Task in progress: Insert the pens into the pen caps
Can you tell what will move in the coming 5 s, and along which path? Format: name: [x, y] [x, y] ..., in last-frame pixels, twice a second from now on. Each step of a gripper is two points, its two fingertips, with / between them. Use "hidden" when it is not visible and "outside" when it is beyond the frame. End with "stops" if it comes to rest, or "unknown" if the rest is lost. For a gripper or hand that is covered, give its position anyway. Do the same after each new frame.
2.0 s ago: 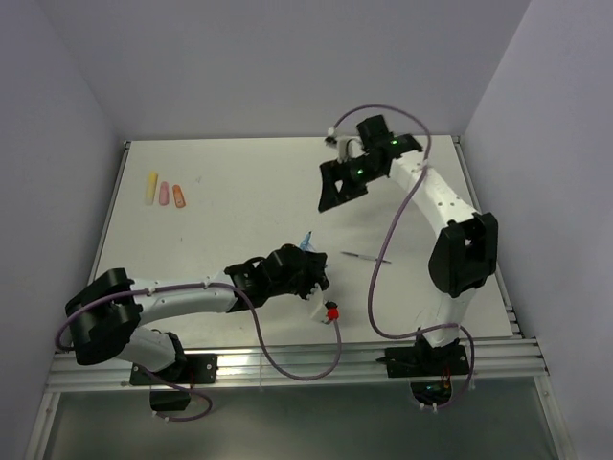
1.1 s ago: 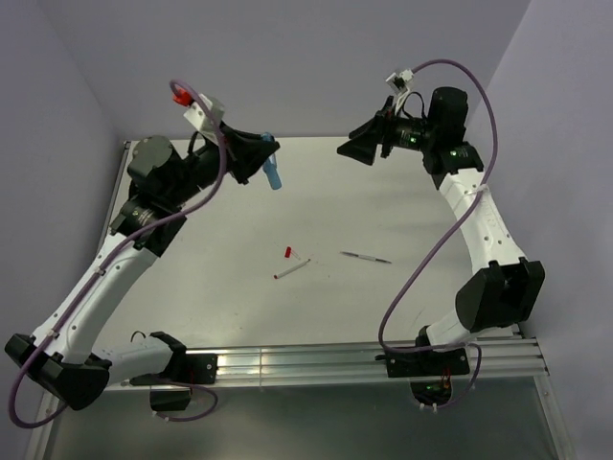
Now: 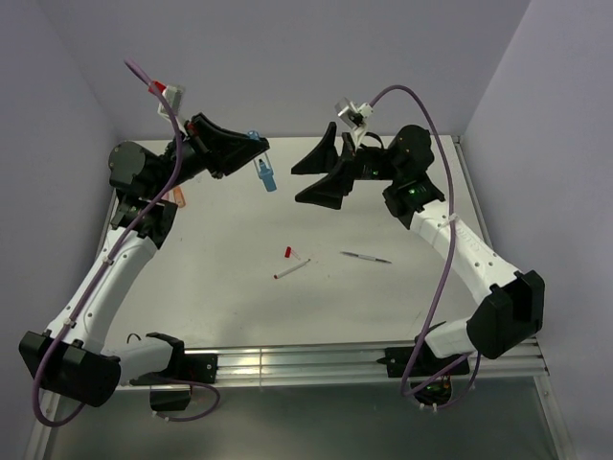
blue highlighter: [262, 161] [263, 162] [266, 162] [269, 165] [271, 168] [273, 172] [274, 179] [278, 184] [261, 180] [228, 175] [205, 192]
robot's left gripper: [266, 141]/[267, 142] [267, 142]/[268, 143] [270, 142]/[270, 143] [274, 145]/[274, 146] [277, 149]/[278, 150] [282, 163]/[283, 165] [283, 171]/[284, 173] [289, 179]/[289, 180] [292, 175]/[293, 176] [231, 160]/[233, 160] [200, 188]/[203, 188]
robot's right gripper: [295, 196]/[291, 170] [282, 205]/[276, 180] [274, 201]/[269, 183] [270, 192]/[269, 189] [270, 193]/[269, 189] [271, 190]/[270, 186] [274, 195]/[273, 192] [279, 201]/[277, 198] [289, 195]/[286, 178] [325, 199]/[341, 184] [342, 211]/[362, 197]

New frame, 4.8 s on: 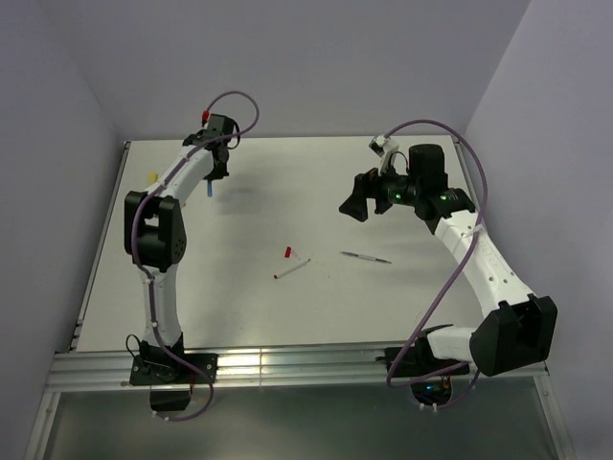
blue highlighter: [210, 186] [200, 198] hidden hidden [185, 195] stops
white marker with red end: [292, 269] [292, 269] [292, 269] [292, 269] [292, 269] [292, 269] [292, 269] [292, 269] [298, 272] [315, 250] [326, 196]
robot's left gripper: [208, 178]/[211, 178] [194, 191]/[197, 191] [182, 189]/[184, 190] [175, 187]/[186, 189] [199, 178]/[219, 181] [245, 192]/[261, 201] [278, 263]/[285, 272] [291, 261]/[297, 269] [298, 268]/[299, 270] [326, 253]/[327, 255] [329, 184]/[329, 185]
robot's right gripper: [340, 208]/[360, 194] [342, 213]/[363, 199] [342, 213]/[363, 199] [342, 214]/[362, 200] [345, 213]/[366, 200] [368, 222]/[390, 209] [377, 237]/[400, 225] [378, 239]/[402, 227] [382, 240]/[406, 228] [381, 229]/[405, 216] [344, 200]/[354, 188]

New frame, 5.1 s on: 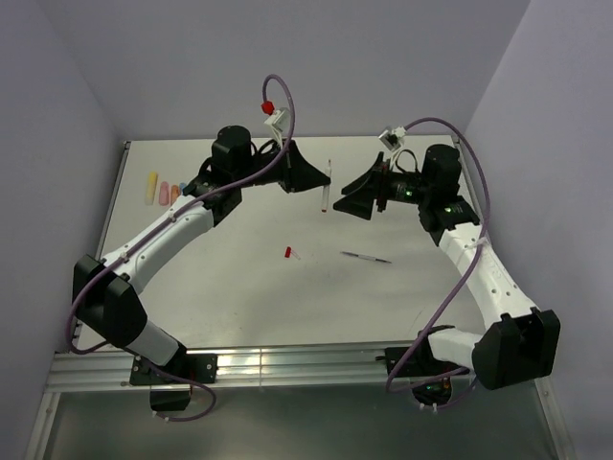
white marker with red end: [327, 186] [332, 181] [333, 178] [333, 179] [333, 182] [346, 195] [367, 210] [368, 211] [368, 212] [369, 213] [368, 194]
robot's left gripper: [329, 179]/[330, 180] [333, 174]/[334, 174] [334, 171]/[335, 172] [334, 172]/[335, 172] [332, 172]/[334, 173] [273, 172]/[289, 178] [271, 250]/[280, 255] [279, 254]/[287, 258] [283, 255]/[289, 259] [286, 251]/[291, 254] [288, 251]/[288, 251]
robot's right gripper: [334, 204]/[341, 190] [320, 199]/[323, 193] [318, 199]/[319, 196] [317, 201]/[318, 200] [316, 202]/[316, 202] [330, 216]/[331, 215] [354, 233]/[357, 232] [357, 234]/[359, 233] [358, 234]/[360, 233] [358, 235]/[361, 234] [358, 216]/[361, 215]

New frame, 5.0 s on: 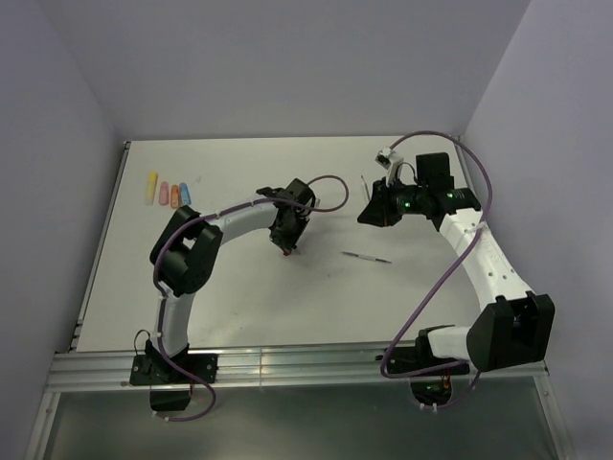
white marker with red end: [368, 197] [366, 138] [314, 188] [312, 188] [308, 187] [307, 187] [308, 187] [308, 187] [306, 187] [306, 193] [306, 196]
red pen cap: [287, 251] hidden [278, 138] [289, 147] [292, 152] [295, 154] [297, 157] [299, 164] [298, 165] [297, 171] [296, 175]
robot's left gripper: [288, 251]/[288, 251] [267, 168]/[267, 168] [278, 139]/[278, 139] [291, 147]/[291, 147] [294, 153]/[294, 153] [296, 155]/[296, 155] [299, 158]/[299, 158] [300, 167]/[300, 167] [295, 180]/[299, 185] [281, 148]/[284, 156] [298, 159]/[301, 165]
robot's right gripper: [358, 219]/[361, 217] [352, 158]/[355, 157] [305, 211]/[306, 209] [302, 212]/[303, 209] [298, 212]/[299, 209] [298, 212]/[299, 210] [298, 211]/[298, 209] [298, 213]/[299, 210] [298, 211]/[299, 209] [299, 222]/[299, 219] [297, 225]/[297, 222]

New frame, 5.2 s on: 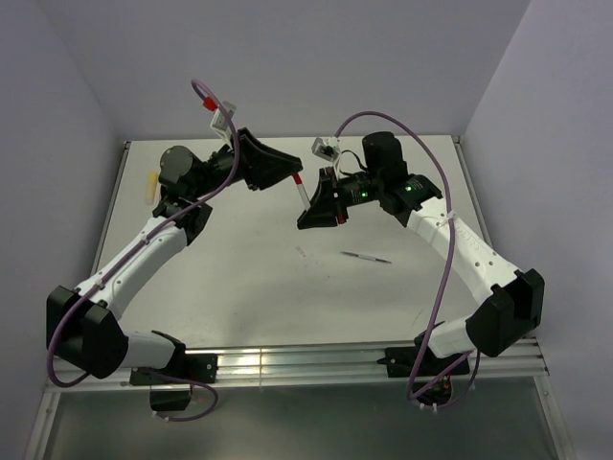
white marker with red end: [306, 196] [306, 197] [307, 199] [308, 202] [308, 202] [306, 199] [305, 194] [290, 185] [243, 167] [208, 197] [197, 194]
red pen cap: [296, 176] [297, 177] [297, 179] [298, 182] [297, 183] [295, 180] [294, 175] [283, 165] [242, 149] [209, 181] [198, 180]
robot's left gripper: [300, 160]/[301, 165] [302, 171]/[303, 172] [303, 169]/[303, 170] [304, 167]/[304, 167] [307, 183]/[307, 184] [304, 178]/[304, 178] [302, 172]/[302, 172] [299, 166]/[299, 166] [245, 145]/[246, 145] [202, 186]/[203, 186] [198, 181]/[198, 181]
robot's right gripper: [297, 225]/[297, 222] [297, 225]/[297, 223] [296, 221]/[297, 219] [297, 217]/[299, 215] [304, 229]/[304, 227] [301, 224]/[302, 221] [300, 219]/[301, 217] [292, 222]/[297, 204] [315, 233]/[327, 211] [324, 232]/[338, 212] [325, 233]/[339, 214]

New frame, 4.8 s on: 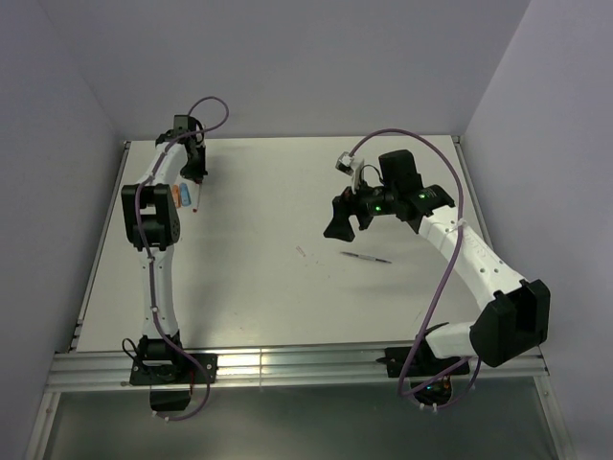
thin grey and black pen: [366, 257] [366, 257] [366, 257] [366, 257] [366, 257] [366, 257] [366, 259] hidden hidden hidden [287, 198]
robot's left gripper: [199, 181]/[200, 181] [196, 179]/[197, 179] [189, 178]/[201, 178] [206, 133]/[226, 138] [225, 164]/[242, 171] [226, 159]/[243, 167] [231, 162]/[247, 169] [254, 180]/[267, 189] [302, 238]/[310, 246] [315, 255]/[320, 258] [313, 259]/[313, 259]
robot's right gripper: [324, 233]/[338, 214] [325, 233]/[340, 214] [330, 232]/[345, 213] [363, 241]/[379, 222] [356, 254]/[365, 237] [360, 267]/[365, 253] [366, 260]/[366, 260] [356, 224]/[356, 224] [337, 237]/[337, 237] [330, 240]/[330, 240] [332, 246]/[326, 230]

